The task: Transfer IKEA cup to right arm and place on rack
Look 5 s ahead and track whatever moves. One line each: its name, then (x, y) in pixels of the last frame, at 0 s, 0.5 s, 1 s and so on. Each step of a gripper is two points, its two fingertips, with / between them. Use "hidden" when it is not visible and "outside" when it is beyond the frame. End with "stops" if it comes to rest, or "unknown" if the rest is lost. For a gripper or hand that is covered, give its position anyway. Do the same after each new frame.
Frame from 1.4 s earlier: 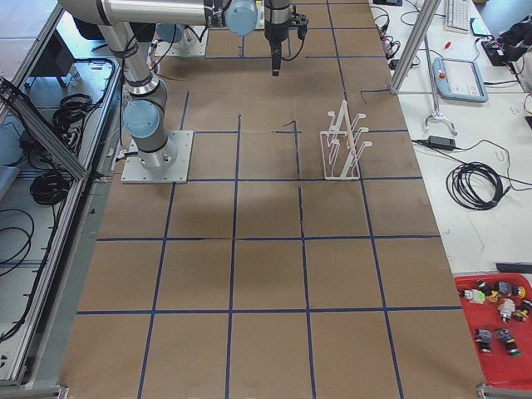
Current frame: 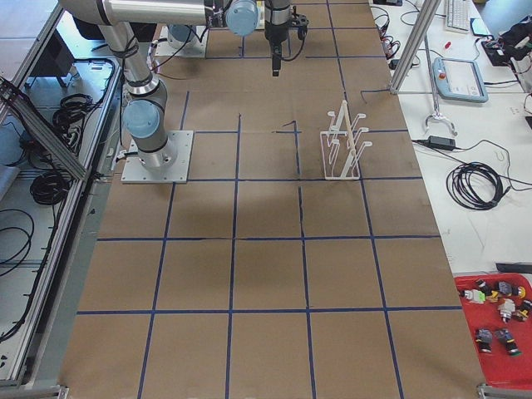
robot's left gripper: outside outside outside/(289, 8) (281, 7)/(282, 16) (279, 11)/(280, 19) (279, 12)/(280, 20) (279, 16)/(279, 19) (281, 13)/(281, 13) outside outside outside
robot's right gripper: (275, 59)/(276, 75) (275, 59)/(276, 75) (275, 59)/(276, 75) (276, 60)/(276, 76) (277, 59)/(277, 75) (285, 56)/(284, 74) (298, 44)/(292, 66) (306, 33)/(300, 57) (310, 23)/(302, 47) (309, 19)/(302, 43) (311, 17)/(304, 41)

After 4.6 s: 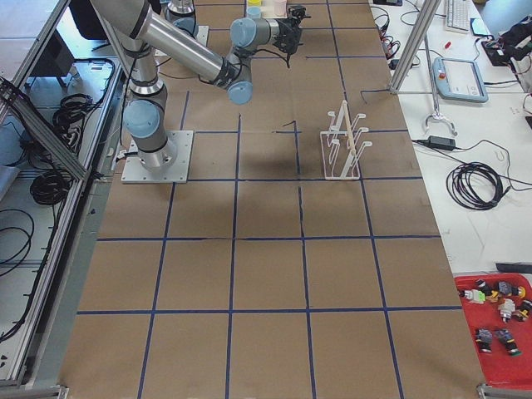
white cup: hidden hidden hidden hidden (321, 4) (317, 9) (313, 16) stops
robot's left gripper: outside outside outside outside outside (308, 10)/(308, 10) (304, 18)/(303, 18) stops
robot's right gripper: (310, 18)/(302, 42) (311, 17)/(304, 40) (312, 17)/(305, 41) (314, 21)/(305, 44) (312, 22)/(301, 41) (314, 26)/(302, 45) (312, 27)/(300, 46) (313, 22)/(300, 41) (315, 15)/(303, 36) (318, 14)/(307, 34) (324, 12)/(313, 33)

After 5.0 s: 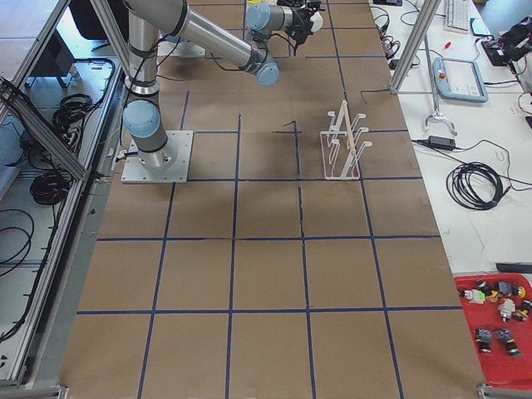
white cup: (313, 19) (313, 19) (313, 19) (313, 19) (313, 19) (313, 19) (323, 26) (334, 33) (345, 45) (357, 67) (369, 89)
robot's left gripper: (302, 18)/(302, 18) (303, 18)/(302, 18) (302, 17)/(302, 18) (303, 17)/(302, 17) (308, 14)/(298, 16) (312, 8)/(295, 11) outside/(303, 1) outside outside outside outside
robot's right gripper: (324, 12)/(313, 33) (326, 12)/(316, 32) (325, 14)/(316, 31) (324, 15)/(318, 28) (324, 15)/(317, 28) (324, 15)/(318, 28) (329, 14)/(322, 27) (340, 22)/(335, 37) (356, 40)/(355, 56) (374, 64)/(376, 78) (386, 83)/(390, 95)

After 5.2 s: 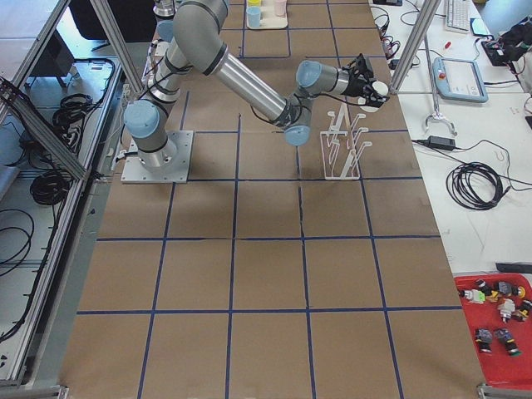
white cup: (373, 96) (368, 105) (363, 114) (358, 121) stops
light blue cup: (254, 16) (254, 16) (254, 16) (254, 16) (254, 16) (254, 16) (254, 16) (254, 16) (254, 16) (257, 12) (265, 1)
robot's left gripper: outside outside outside outside outside/(255, 1) (254, 2)/(254, 11) (255, 11)/(255, 20) (254, 12)/(254, 21) (254, 16)/(254, 20) (256, 14)/(256, 14) outside
robot's right gripper: (385, 87)/(390, 99) (379, 96)/(383, 108) (376, 99)/(380, 111) (373, 95)/(379, 112) (374, 84)/(381, 101) (367, 52)/(375, 68) (345, 29)/(349, 52) (336, 15)/(335, 41) (332, 18)/(327, 44) (329, 21)/(323, 46) (329, 20)/(323, 45)

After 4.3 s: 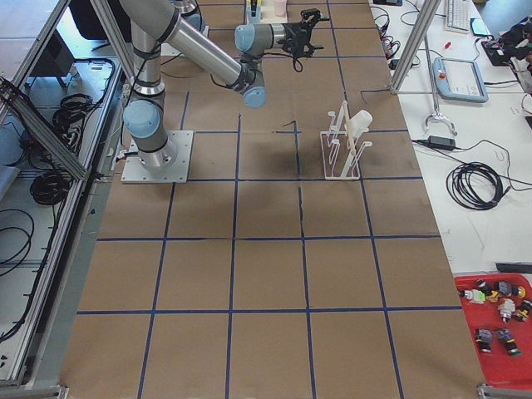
light blue cup: (254, 16) (262, 5) hidden hidden hidden hidden hidden (319, 12) (317, 14) (313, 17) (311, 19)
robot's left gripper: (255, 16)/(255, 17) (260, 7)/(260, 7) outside outside outside outside outside (311, 11)/(311, 11) (305, 16)/(305, 17) (303, 18)/(302, 18) (301, 19)/(301, 19)
robot's right gripper: (329, 21)/(324, 46) (329, 21)/(323, 46) (329, 20)/(323, 44) (326, 17)/(318, 40) (324, 15)/(316, 38) (322, 14)/(314, 36) (323, 14)/(314, 37) (324, 15)/(315, 38) (324, 15)/(315, 38) (323, 17)/(314, 40) (315, 16)/(304, 37)

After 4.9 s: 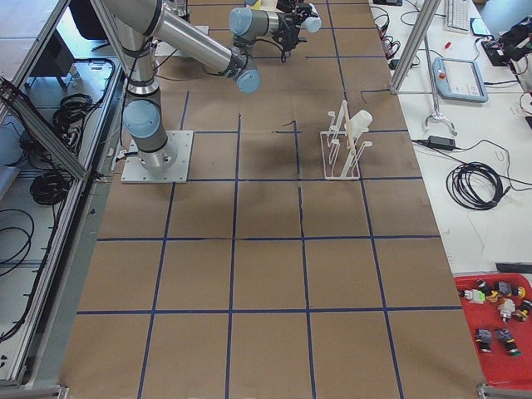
robot's right gripper: (317, 17)/(307, 39) (311, 16)/(300, 36) (310, 18)/(298, 36) (314, 15)/(301, 33) (317, 14)/(304, 32) (318, 15)/(305, 33) (319, 17)/(305, 34) (320, 14)/(307, 31) stops

